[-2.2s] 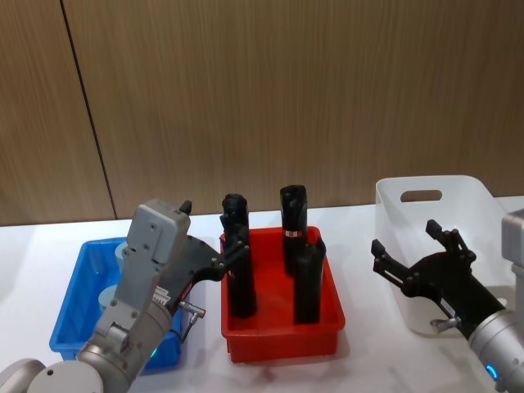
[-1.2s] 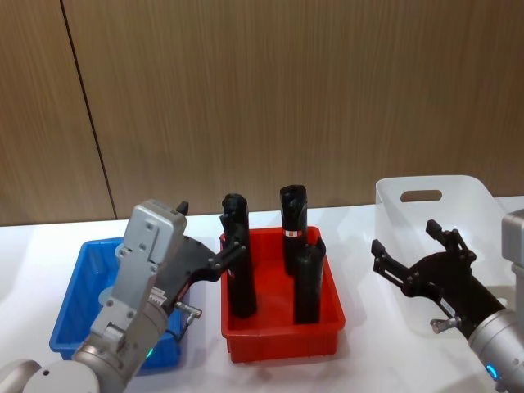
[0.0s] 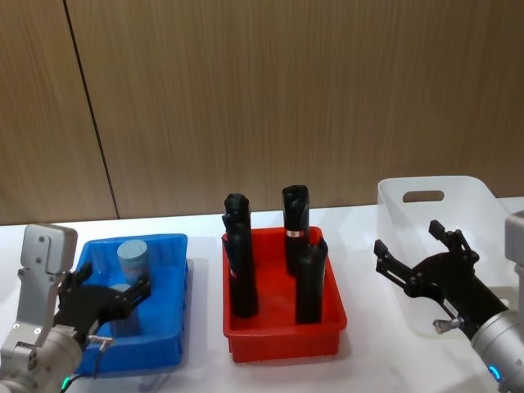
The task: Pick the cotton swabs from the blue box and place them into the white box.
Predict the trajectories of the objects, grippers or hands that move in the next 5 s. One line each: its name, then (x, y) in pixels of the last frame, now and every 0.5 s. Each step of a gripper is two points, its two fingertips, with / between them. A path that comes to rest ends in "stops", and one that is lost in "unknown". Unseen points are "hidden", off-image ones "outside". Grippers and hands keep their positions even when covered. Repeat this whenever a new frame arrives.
cotton swab jar with blue lid: (121, 312) (119, 312) (119, 312) (119, 312) (119, 312) (119, 307) (110, 292) (120, 276) (143, 259) (169, 246) (205, 246)
robot's left gripper: (88, 272)/(141, 280) (74, 297)/(125, 301) (74, 302)/(123, 305) (82, 301)/(130, 303) (90, 301)/(136, 304) (103, 300)/(134, 302) (96, 285)/(127, 289) (94, 255)/(126, 264) (118, 234)/(148, 250) (152, 225)/(178, 245) (188, 222)/(209, 246)

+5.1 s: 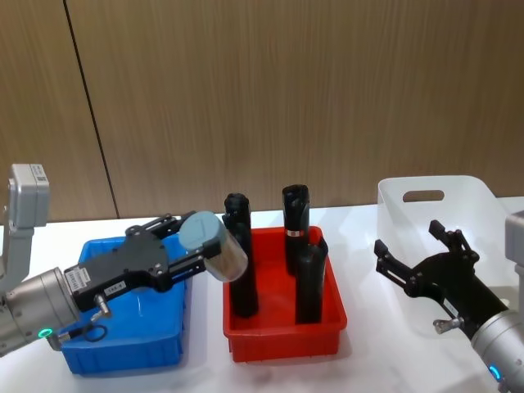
cotton swab jar with blue lid: (213, 246) (226, 251) (229, 252) stops
robot's left gripper: (194, 222)/(213, 247) (208, 225)/(225, 251) (212, 226)/(227, 252) (213, 226)/(228, 253) (213, 226)/(228, 253) (213, 226)/(228, 253) (213, 226)/(228, 253) (213, 226)/(228, 253) (213, 226)/(228, 253) (213, 226)/(228, 253) (208, 221)/(231, 260)
robot's right gripper: (376, 242)/(429, 223) (376, 242)/(429, 223) (373, 241)/(425, 220) (354, 245)/(401, 217) (326, 253)/(364, 215) (288, 266)/(317, 221) (257, 283)/(283, 234) (235, 292)/(259, 241) (222, 290)/(246, 240) (220, 281)/(236, 248) (221, 281)/(237, 248)

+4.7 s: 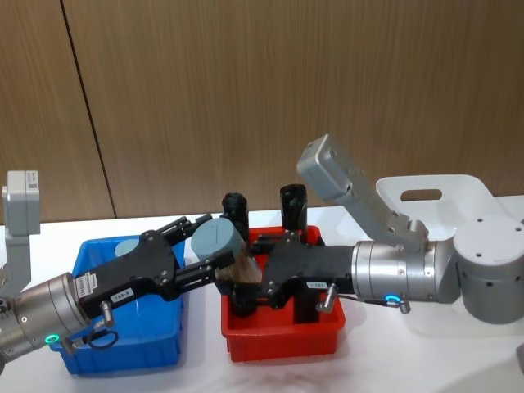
cotton swab jar with blue lid: (227, 253) (233, 250) (275, 223) (336, 201) (397, 180) (422, 221) (435, 266) (438, 262) (441, 257) (440, 253) (438, 253)
robot's left gripper: (211, 224)/(229, 256) (208, 221)/(231, 260) (208, 221)/(231, 260) (208, 221)/(231, 260) (208, 221)/(231, 260) (208, 221)/(231, 260) (208, 221)/(231, 260) (208, 221)/(231, 260) (213, 223)/(240, 260) (217, 225)/(252, 259) (216, 225)/(256, 256)
robot's right gripper: (219, 282)/(235, 249) (226, 277)/(242, 244) (266, 246)/(285, 218) (328, 212)/(350, 191) (386, 194)/(411, 179) (429, 204)/(455, 192) (433, 218)/(472, 203) (430, 217)/(471, 201) (420, 222)/(461, 205) (402, 230)/(445, 211) (386, 238)/(433, 218)

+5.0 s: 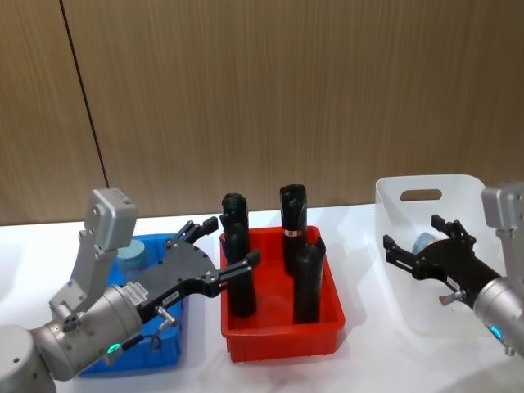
robot's left gripper: (216, 225)/(256, 256) (210, 222)/(255, 251) (200, 216)/(250, 242) (190, 210)/(243, 234) stops
robot's right gripper: (386, 238)/(433, 218) (378, 241)/(428, 222) (376, 242)/(429, 223) (376, 242)/(429, 223) (376, 242)/(429, 223) (363, 253)/(413, 231) (335, 273)/(378, 247) (318, 277)/(357, 252) (306, 276)/(344, 252) (296, 273)/(333, 249) (288, 267)/(319, 248)

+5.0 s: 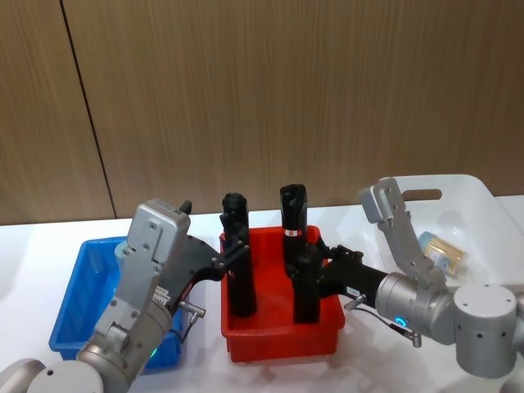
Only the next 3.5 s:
black garbage bag roll: (308, 285) (305, 282) (306, 262) (353, 215) (400, 169) (434, 173) (442, 245) (460, 243)
robot's right gripper: (288, 267)/(319, 248) (289, 259)/(309, 246) (292, 232)/(313, 219) (330, 174)/(354, 163) (387, 138)/(412, 128) (426, 141)/(452, 132) (431, 164)/(468, 152) (428, 176)/(474, 162)

